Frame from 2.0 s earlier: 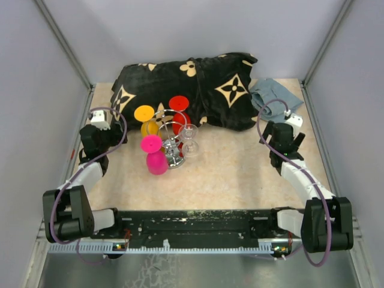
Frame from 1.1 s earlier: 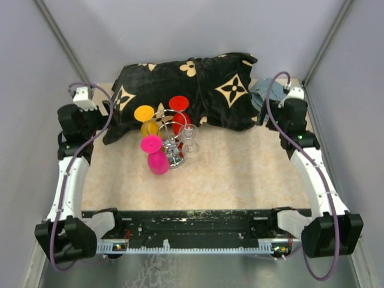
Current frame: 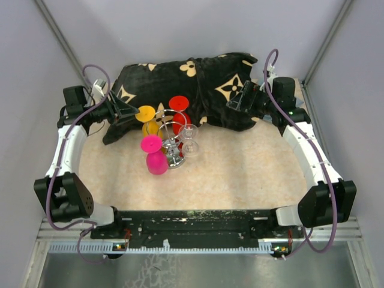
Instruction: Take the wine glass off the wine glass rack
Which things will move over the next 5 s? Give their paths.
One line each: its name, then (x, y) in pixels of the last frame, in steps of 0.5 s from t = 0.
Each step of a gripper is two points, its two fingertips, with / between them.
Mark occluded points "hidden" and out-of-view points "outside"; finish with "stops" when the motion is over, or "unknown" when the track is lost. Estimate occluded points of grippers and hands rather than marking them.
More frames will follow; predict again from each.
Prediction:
yellow wine glass: (150, 125) (152, 125) (147, 124) (145, 119) (134, 105) (140, 83) (179, 85) (196, 102) (199, 104) (201, 103) (205, 103)
robot's left gripper: (136, 115)/(139, 111) (139, 118)/(140, 114) (136, 115)/(136, 115) (132, 109)/(132, 109) (123, 106)/(123, 106) (133, 69)/(133, 69) (175, 101)/(175, 101) (179, 112)/(179, 112) (182, 110)/(182, 110) (184, 106)/(184, 106) (185, 116)/(185, 116)
robot's right gripper: (228, 104)/(243, 109) (228, 104)/(243, 109) (228, 103)/(243, 109) (227, 104)/(243, 110) (227, 104)/(243, 110) (225, 86)/(242, 91) (234, 63)/(245, 70) (229, 71)/(225, 76) (220, 86)/(214, 89) (211, 91)/(206, 95) (212, 88)/(212, 88)

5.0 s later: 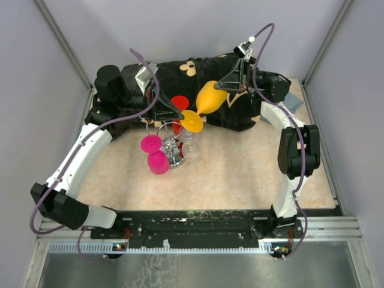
yellow wine glass: (206, 103) (206, 100) (208, 92) (224, 82) (263, 83) (283, 116) (288, 137) (291, 141) stops
robot's left gripper: (185, 116)/(185, 116) (186, 105)/(185, 116) (179, 92)/(181, 108) (169, 83)/(176, 98) (133, 73)/(150, 80) (124, 86)/(142, 88) (126, 96)/(143, 98) (128, 99)/(145, 102) (126, 102)/(141, 101) (138, 136)/(142, 127) (142, 148)/(145, 139)
robot's right gripper: (212, 88)/(212, 88) (214, 86)/(214, 86) (216, 80)/(216, 80) (235, 73)/(235, 73) (269, 62)/(269, 62) (278, 113)/(279, 113) (286, 129)/(287, 129) (285, 129)/(289, 130) (283, 109)/(294, 112) (265, 94)/(276, 97) (262, 98)/(273, 100)

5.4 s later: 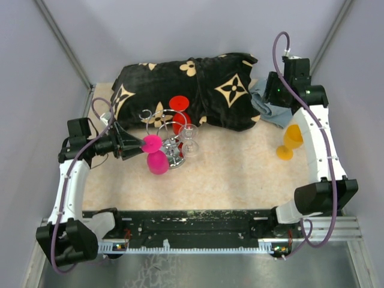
pink wine glass: (156, 156) (156, 154) (154, 153) (152, 154) (148, 156) (147, 158) (143, 157) (121, 132) (119, 90) (153, 80) (182, 99)
robot's left gripper: (144, 150)/(145, 143) (146, 150)/(146, 147) (146, 150)/(146, 150) (142, 149)/(142, 149) (138, 152)/(138, 152) (138, 154)/(138, 154) (135, 154)/(135, 154) (121, 136)/(121, 136) (120, 106)/(120, 106) (146, 100)/(146, 100) (168, 130)/(168, 130)
robot's right gripper: (263, 99)/(274, 101) (264, 99)/(275, 102) (264, 103)/(276, 105) (265, 103)/(276, 105) (265, 103)/(276, 105) (264, 105)/(276, 107) (263, 106)/(275, 108) (262, 105)/(273, 107) (259, 93)/(270, 95) (254, 88)/(265, 90) (240, 76)/(250, 77)

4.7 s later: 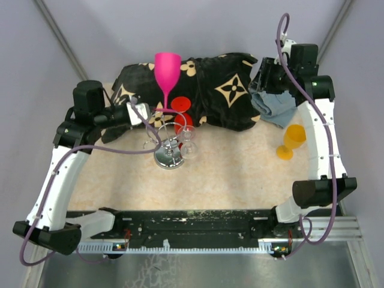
pink wine glass: (167, 76) (191, 114) (195, 126) (197, 129) (201, 127) (230, 125) (270, 126) (271, 130) (267, 136) (265, 141) (265, 142)
robot's left gripper: (156, 110)/(156, 110) (170, 140)/(170, 140) (170, 149)/(170, 149) (172, 149)/(172, 149) (175, 134)/(172, 152) (161, 94)/(172, 121) (152, 76)/(171, 96) (153, 80)/(171, 98) (153, 82)/(171, 100) (154, 83)/(171, 100) (152, 81)/(170, 97)
robot's right gripper: (250, 86)/(259, 87) (230, 81)/(238, 82) (213, 96)/(217, 96) (197, 117)/(202, 114) (195, 127)/(195, 127) (255, 75)/(256, 75) (267, 119)/(268, 119) (264, 124)/(264, 124) (259, 133)/(259, 133) (257, 136)/(259, 137) (252, 122)/(263, 125)

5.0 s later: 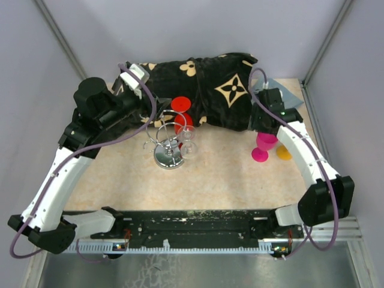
red wine glass: (182, 118) (182, 118) (182, 118) (183, 117) (183, 116) (183, 114) (191, 110) (197, 94) (212, 65) (206, 52) (201, 49)
robot's left gripper: (153, 82)/(171, 98) (130, 65)/(146, 67) (141, 86)/(147, 79) (140, 89)/(144, 81) (140, 89)/(143, 81) (140, 89)/(143, 81) (141, 90)/(144, 82) (142, 89)/(144, 81) (151, 82)/(152, 74) (174, 75)/(174, 67) (177, 63)/(174, 57)
robot's right gripper: (252, 128)/(263, 129) (229, 78)/(240, 82) (197, 89)/(202, 93) (187, 101)/(191, 105) (187, 105)/(187, 105) (187, 102)/(188, 103) (199, 99)/(199, 99) (208, 79)/(208, 79) (230, 55)/(230, 55) (230, 44)/(229, 44) (227, 43)/(226, 43)

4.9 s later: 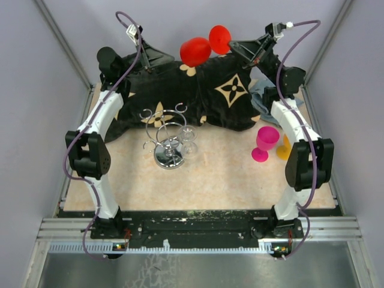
red wine glass: (202, 49) (193, 52) (189, 53) (182, 53) (185, 59) (212, 84) (237, 119) (241, 125) (236, 132) (230, 139) (228, 144)
robot's left gripper: (177, 64)/(174, 58) (178, 58)/(173, 53) (174, 53)/(169, 50) (169, 51)/(169, 51) (169, 56)/(169, 56) (201, 87)/(201, 87) (231, 124)/(231, 124) (238, 138)/(238, 138) (232, 143)/(232, 143) (228, 149)/(228, 149) (227, 149)/(227, 154)
robot's right gripper: (228, 43)/(228, 43) (219, 46)/(219, 46) (220, 50)/(219, 50) (216, 52)/(216, 52) (229, 60)/(226, 63) (251, 67)/(253, 71) (282, 88)/(287, 92) (294, 99)/(301, 103) (292, 99)/(299, 103) stops

